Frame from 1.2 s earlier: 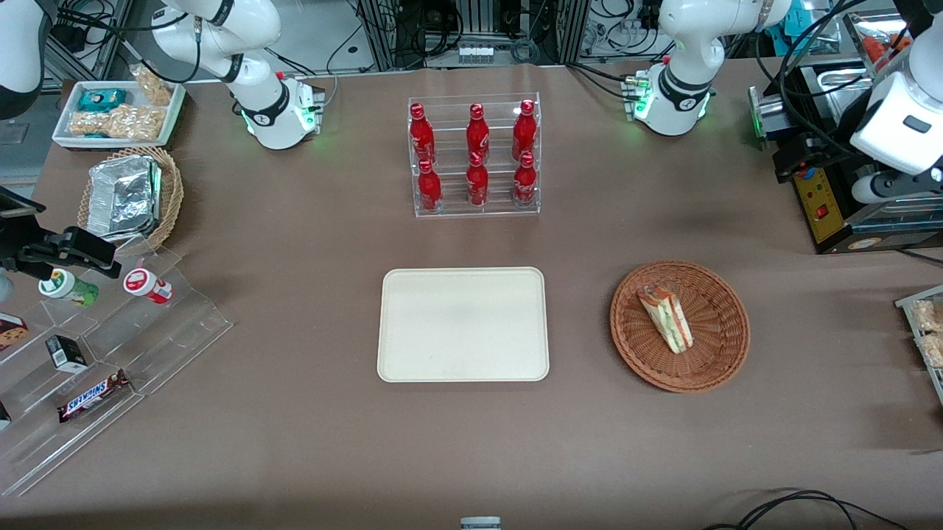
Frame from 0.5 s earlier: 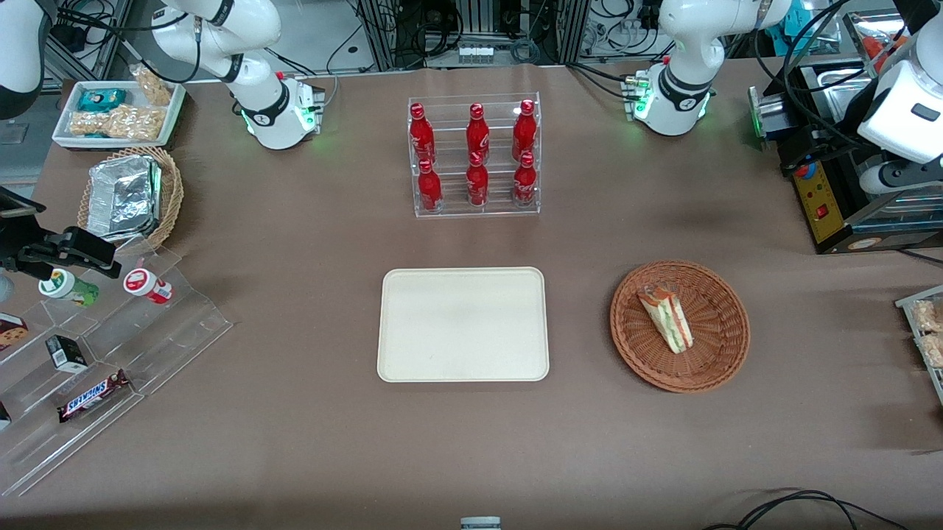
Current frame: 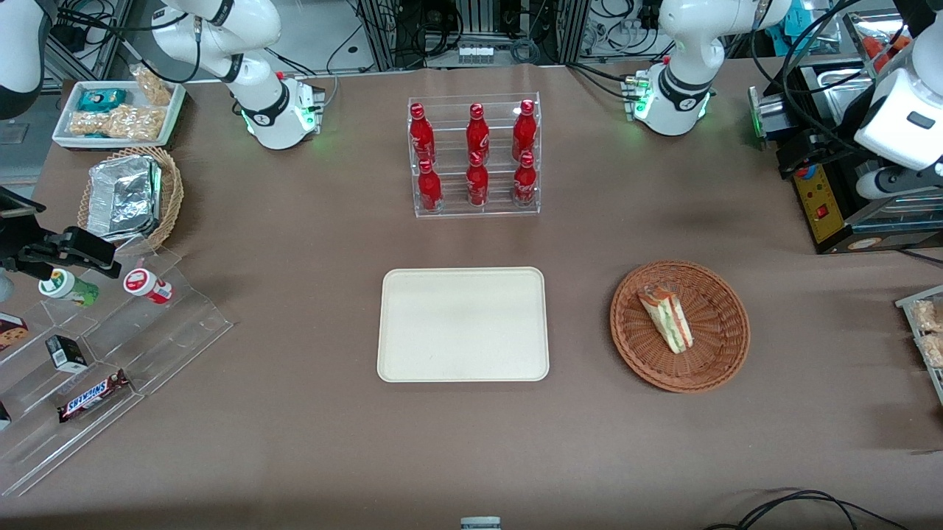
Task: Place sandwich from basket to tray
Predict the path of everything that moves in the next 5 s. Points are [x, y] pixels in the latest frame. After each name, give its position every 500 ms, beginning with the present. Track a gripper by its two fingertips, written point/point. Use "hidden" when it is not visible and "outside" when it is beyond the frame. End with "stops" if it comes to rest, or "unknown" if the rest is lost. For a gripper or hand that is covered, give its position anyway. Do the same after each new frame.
gripper: [785, 174]/[849, 162] [767, 228]/[823, 217] [712, 317]/[752, 298] [657, 344]/[689, 321] [651, 344]/[680, 321] [650, 342]/[678, 320] [665, 342]/[696, 319] [663, 336]/[693, 312] [650, 329]/[673, 309] [670, 322]/[679, 316] [615, 308]/[622, 305]

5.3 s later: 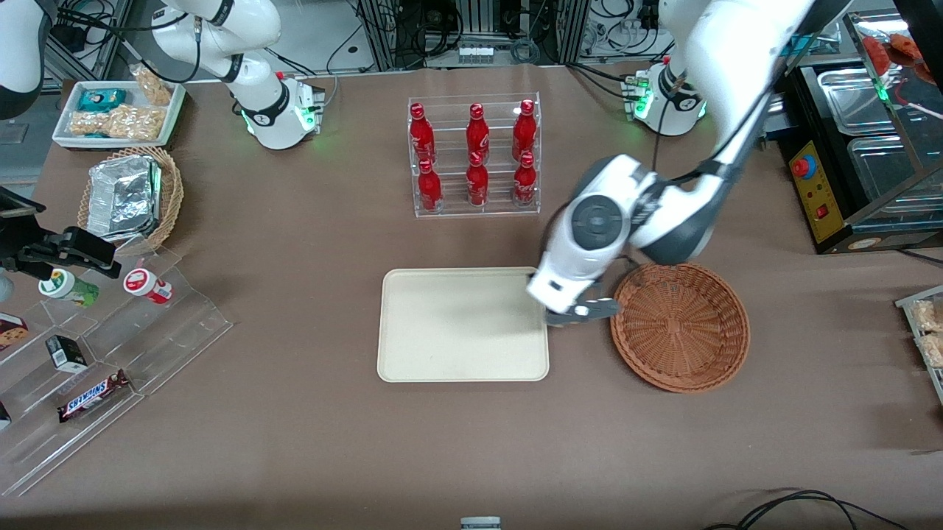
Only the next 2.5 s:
gripper: [550, 288]/[557, 287] [478, 305]/[485, 305] [462, 315]/[472, 315] [454, 326]/[486, 321] [500, 313]/[547, 302] [718, 242]/[777, 234]

